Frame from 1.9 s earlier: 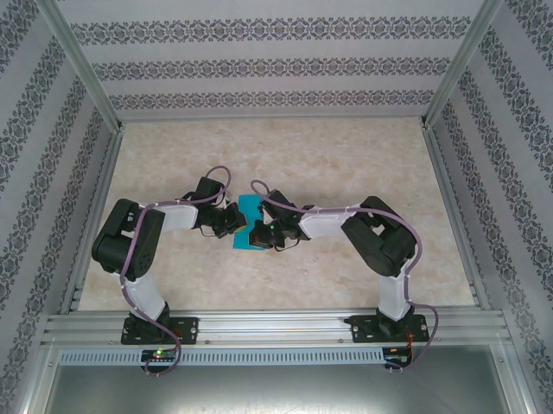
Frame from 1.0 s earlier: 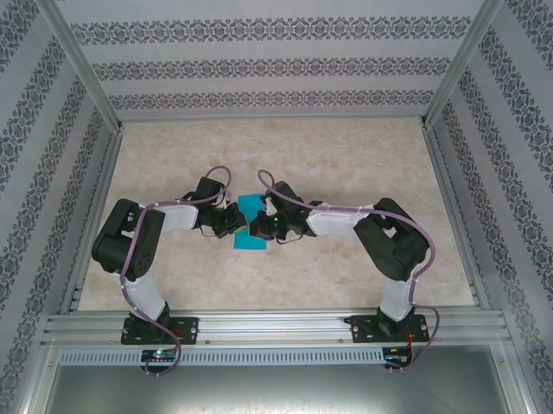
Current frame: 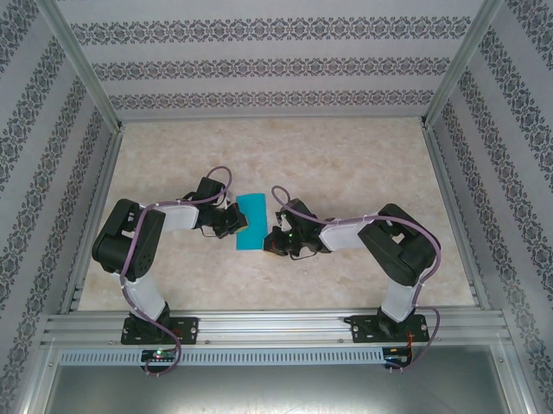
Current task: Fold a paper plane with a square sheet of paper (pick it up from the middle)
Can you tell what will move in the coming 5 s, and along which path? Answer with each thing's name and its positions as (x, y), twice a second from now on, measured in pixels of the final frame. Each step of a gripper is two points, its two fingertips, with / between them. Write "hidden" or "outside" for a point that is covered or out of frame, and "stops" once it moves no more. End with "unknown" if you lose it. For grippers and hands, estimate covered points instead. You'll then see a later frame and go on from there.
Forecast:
turquoise folded paper: (251, 222) (251, 222) (251, 222) (251, 221) (245, 219) (239, 219) (240, 219) (246, 220) (251, 221) stops
robot's left gripper: (246, 226)/(247, 226) (246, 226)/(247, 226) (253, 229)/(255, 228) (251, 231)/(252, 231) (240, 225)/(240, 224) (229, 224)/(230, 223) (228, 224)/(229, 224) (240, 225)/(241, 224) (242, 226)/(243, 225) (242, 226)/(243, 225) (231, 221)/(232, 220)
robot's right gripper: (264, 249)/(264, 249) (257, 240)/(257, 240) (257, 240)/(257, 240) (256, 240)/(256, 240) (256, 239)/(256, 239) (256, 239)/(256, 239) (252, 237)/(252, 237) (251, 239)/(251, 239) (255, 241)/(255, 241) (257, 235)/(257, 235) (258, 236)/(258, 236)

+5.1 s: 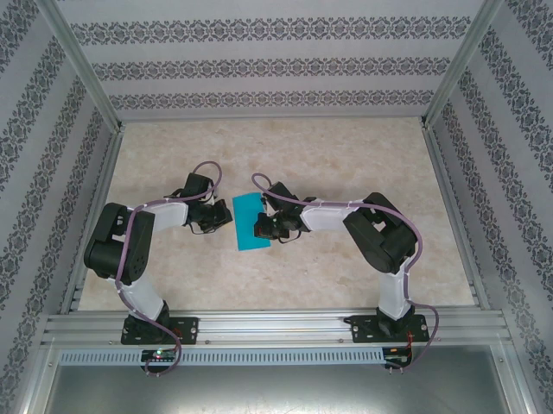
turquoise folded paper: (251, 221) (251, 223) (251, 223) (251, 223) (250, 223) (262, 213) (299, 200) (316, 210) (293, 225) (283, 232) (278, 232)
robot's left gripper: (229, 221)/(230, 220) (237, 218)/(239, 217) (241, 225)/(243, 224) (240, 226)/(242, 225) (240, 226)/(242, 226) (239, 212)/(241, 211) (236, 205)/(240, 203) (216, 209)/(220, 207) (207, 212)/(211, 210) (227, 214)/(233, 212) (246, 216)/(251, 213)
robot's right gripper: (258, 236)/(258, 236) (256, 237)/(256, 237) (261, 228)/(267, 229) (261, 233)/(267, 235) (256, 231)/(261, 233) (260, 230)/(260, 230) (310, 198)/(310, 198) (318, 228)/(318, 228) (266, 245)/(278, 243) (275, 236)/(278, 237) (266, 238)/(269, 240)

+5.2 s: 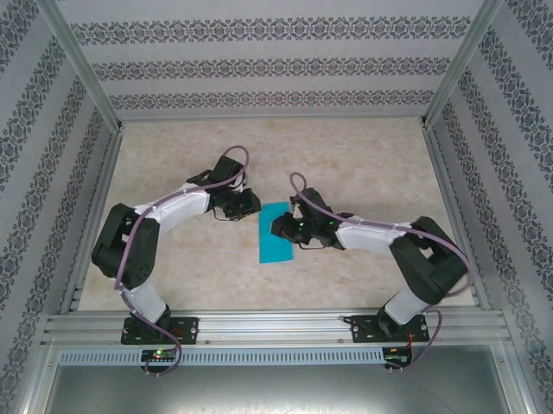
robot's left gripper: (255, 212)/(260, 211) (264, 217)/(268, 216) (264, 218)/(267, 217) (255, 223)/(266, 222) (276, 251)/(289, 263) (274, 252)/(287, 266) (275, 256)/(278, 260) (278, 249)/(278, 250) (273, 249)/(274, 249) (276, 252)/(276, 252) (271, 250)/(271, 250)
robot's right gripper: (273, 231)/(277, 233) (290, 234)/(299, 239) (283, 234)/(290, 237) (281, 230)/(282, 230) (279, 229)/(280, 230) (279, 229)/(280, 230) (279, 229)/(280, 230) (278, 228)/(281, 230) (286, 213)/(292, 216) (278, 216)/(281, 217) (278, 225)/(281, 225)

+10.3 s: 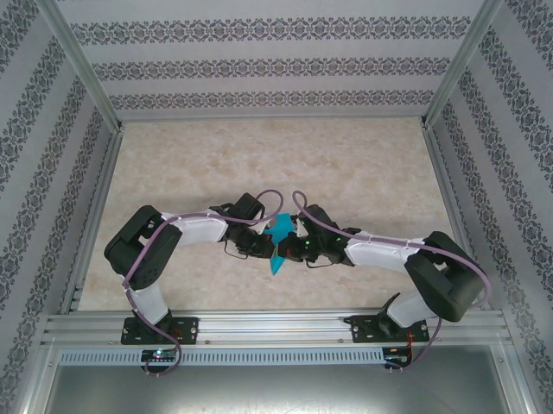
robot's right gripper: (278, 253)/(278, 253) (273, 253)/(273, 253) (284, 247)/(284, 247) (279, 247)/(279, 247) (279, 254)/(279, 254) (280, 256)/(280, 256) (286, 242)/(286, 242) (288, 243)/(288, 243) (290, 239)/(290, 239) (288, 234)/(288, 234) (275, 265)/(275, 265)

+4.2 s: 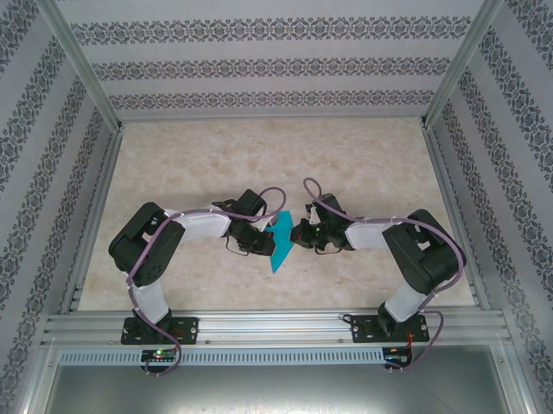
robot's right gripper: (290, 239)/(290, 239) (280, 253)/(280, 253) (274, 267)/(274, 267) (271, 264)/(271, 264) (270, 270)/(270, 270) (268, 274)/(268, 274) (275, 255)/(275, 255) (273, 262)/(273, 262) (280, 252)/(280, 252) (282, 247)/(282, 247) (285, 245)/(285, 245)

